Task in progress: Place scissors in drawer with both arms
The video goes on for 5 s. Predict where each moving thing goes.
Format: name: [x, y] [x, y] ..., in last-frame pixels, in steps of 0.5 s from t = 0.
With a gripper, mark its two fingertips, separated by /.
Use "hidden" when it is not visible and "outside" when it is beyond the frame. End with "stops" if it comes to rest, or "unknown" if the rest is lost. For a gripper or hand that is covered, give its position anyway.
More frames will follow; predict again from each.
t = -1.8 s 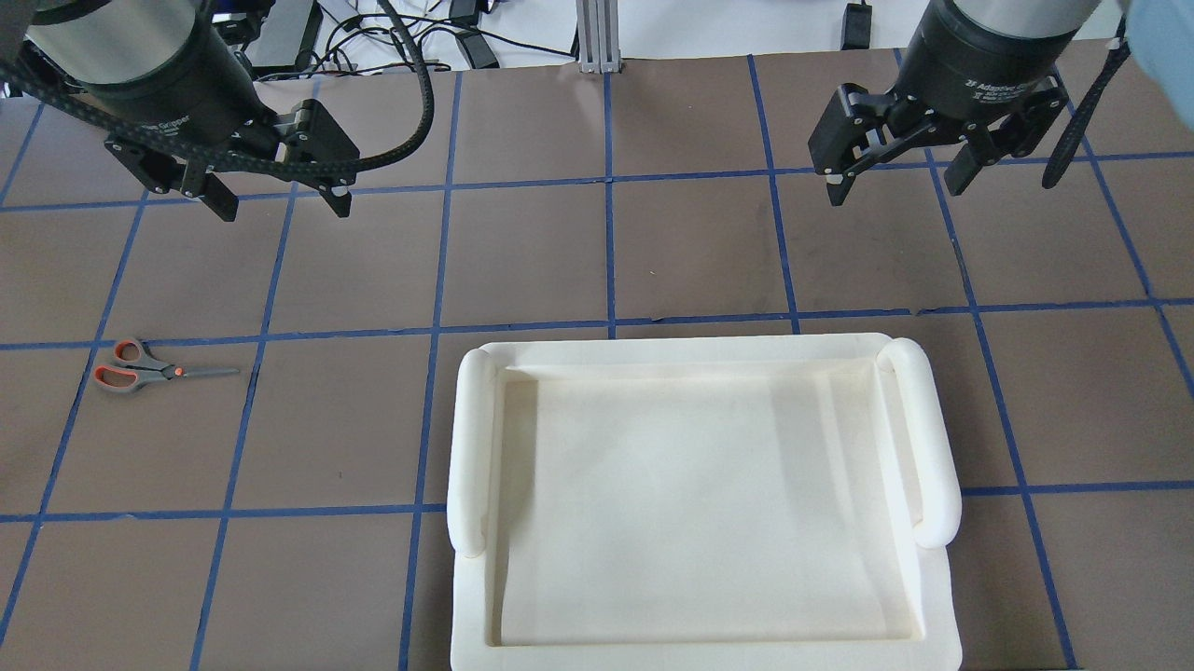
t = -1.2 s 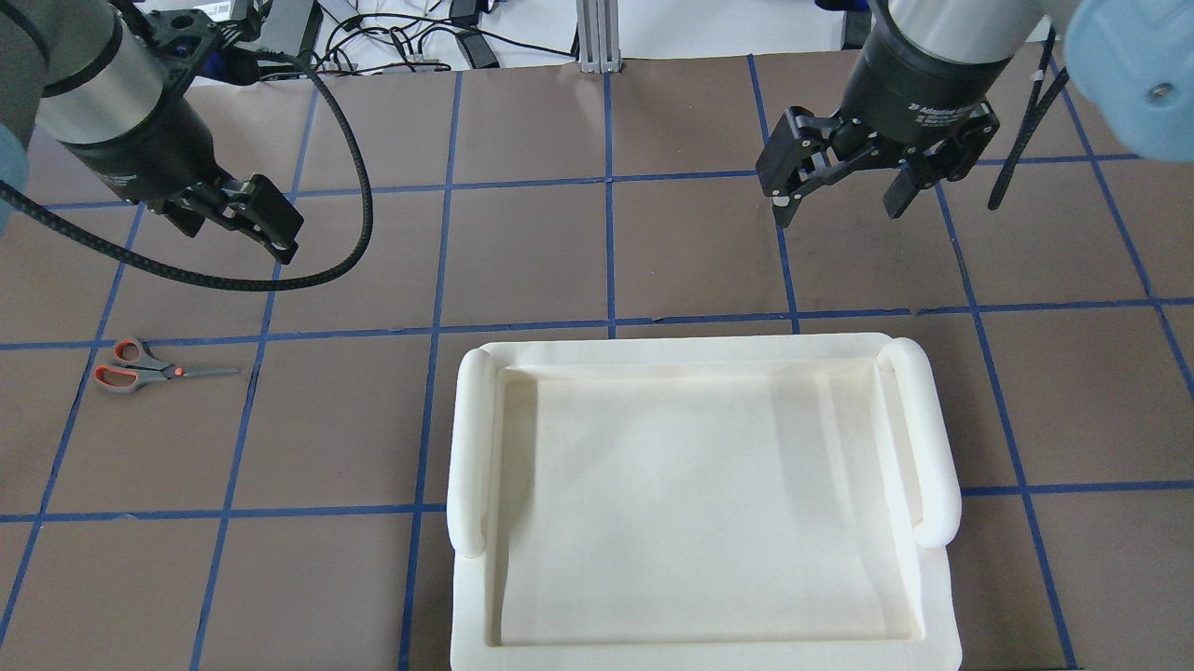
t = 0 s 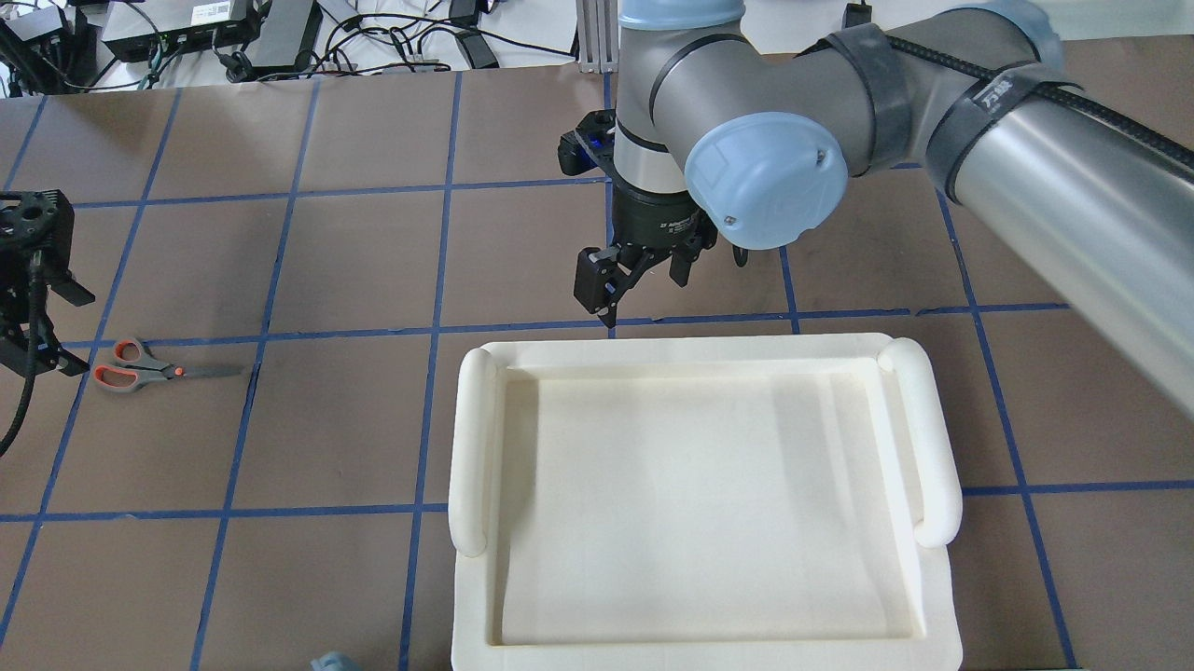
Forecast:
orange and grey scissors: [162, 369] [162, 369] [162, 369] [162, 369] [162, 369] [161, 370] [157, 374] [155, 376] [155, 375] [146, 364] [129, 344]
wooden drawer with white handle: hidden hidden hidden hidden hidden hidden hidden [664, 410] [662, 391] [660, 368] [659, 356]
robot's left gripper: [91, 307]/[84, 370] [106, 313]/[85, 375] [143, 322]/[117, 380] [156, 330]/[130, 387] [163, 345]/[140, 401] [168, 350]/[146, 404] [168, 358]/[151, 395] [167, 364]/[156, 388] [167, 364]/[157, 385] [161, 358]/[151, 379] [133, 330]/[123, 350]
robot's right gripper: [611, 321]/[676, 283] [625, 336]/[664, 283] [645, 343]/[651, 281] [661, 365]/[650, 305] [662, 373]/[652, 316] [665, 372]/[657, 326] [668, 365]/[663, 338] [665, 354]/[661, 327] [655, 315]/[651, 289] [648, 285]/[645, 259] [650, 268]/[646, 244]

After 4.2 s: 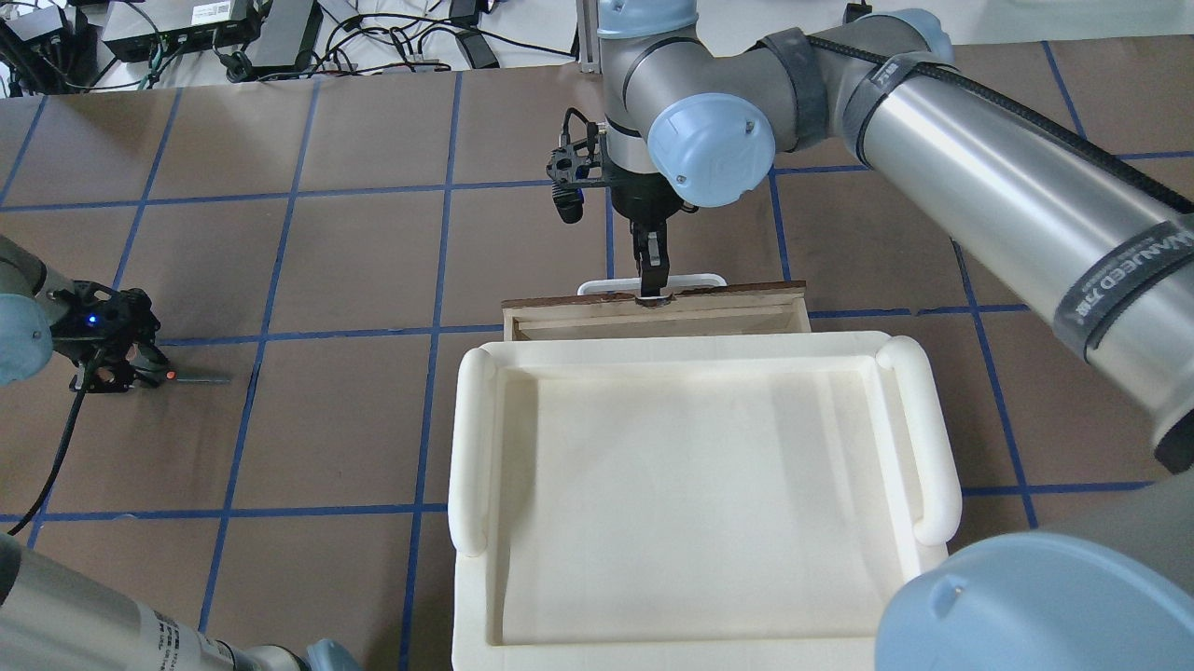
orange and grey scissors: [155, 375] [137, 354] [115, 326] [79, 256] [102, 218] [119, 203] [130, 199] [177, 184] [331, 184] [461, 216] [555, 251]
wooden drawer with white handle: [660, 375] [659, 362] [658, 349] [654, 334] [652, 323] stops
robot's left gripper: [167, 363]/[157, 385] [147, 345]/[137, 365] [113, 300]/[102, 321] [87, 235]/[74, 258] [115, 200]/[102, 223] [128, 197]/[116, 221] [135, 191]/[124, 215] [193, 171]/[183, 196] [331, 175]/[324, 200] [468, 211]/[465, 235] [554, 248]/[554, 272]
robot's right gripper: [651, 296]/[647, 271] [649, 277]/[645, 252] [648, 262]/[644, 237] [642, 250]/[639, 225] [638, 239]/[635, 215] [639, 234]/[636, 209] [656, 211]/[655, 177] [756, 159]/[772, 92] [858, 151]/[913, 78] [861, 155]/[948, 95] [871, 162]/[984, 119]

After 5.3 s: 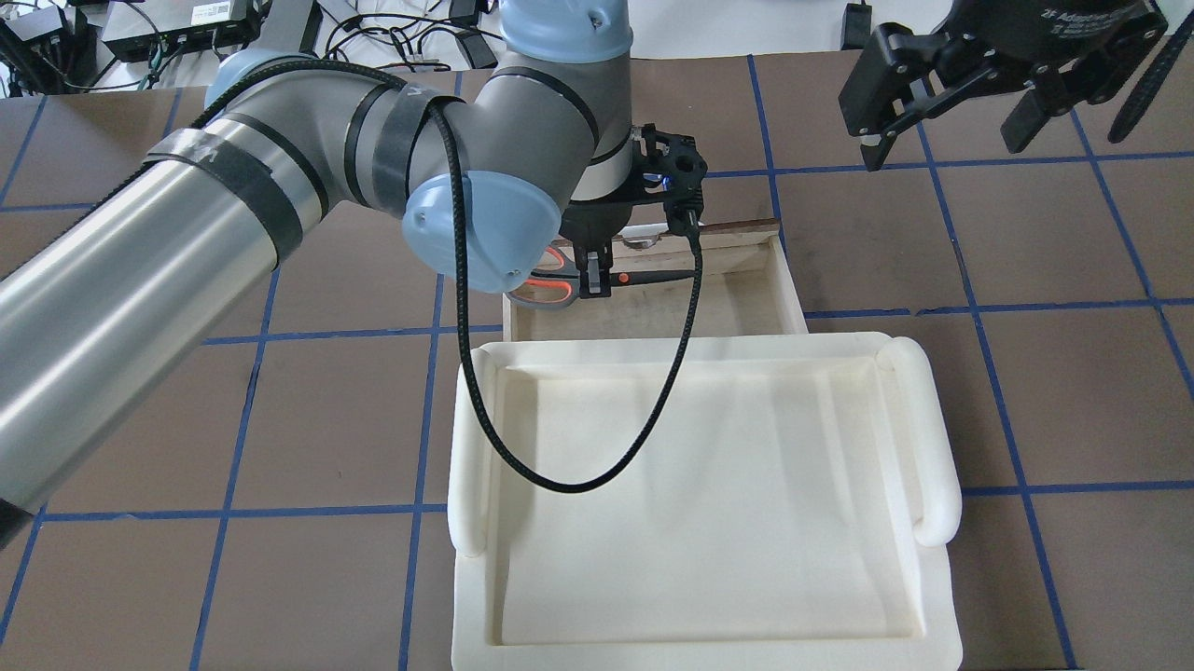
orange and grey scissors: [601, 280] [614, 309] [626, 315] [632, 321] [638, 326] stops
robot's left gripper: [596, 271]/[597, 295] [611, 305]/[613, 329] [627, 310]/[630, 333] [631, 319]/[636, 341] [634, 322]/[639, 345] [633, 330]/[639, 352] [637, 300]/[649, 343] [589, 203]/[612, 276] [438, 127]/[490, 193] [355, 156]/[447, 180] [311, 203]/[407, 194]

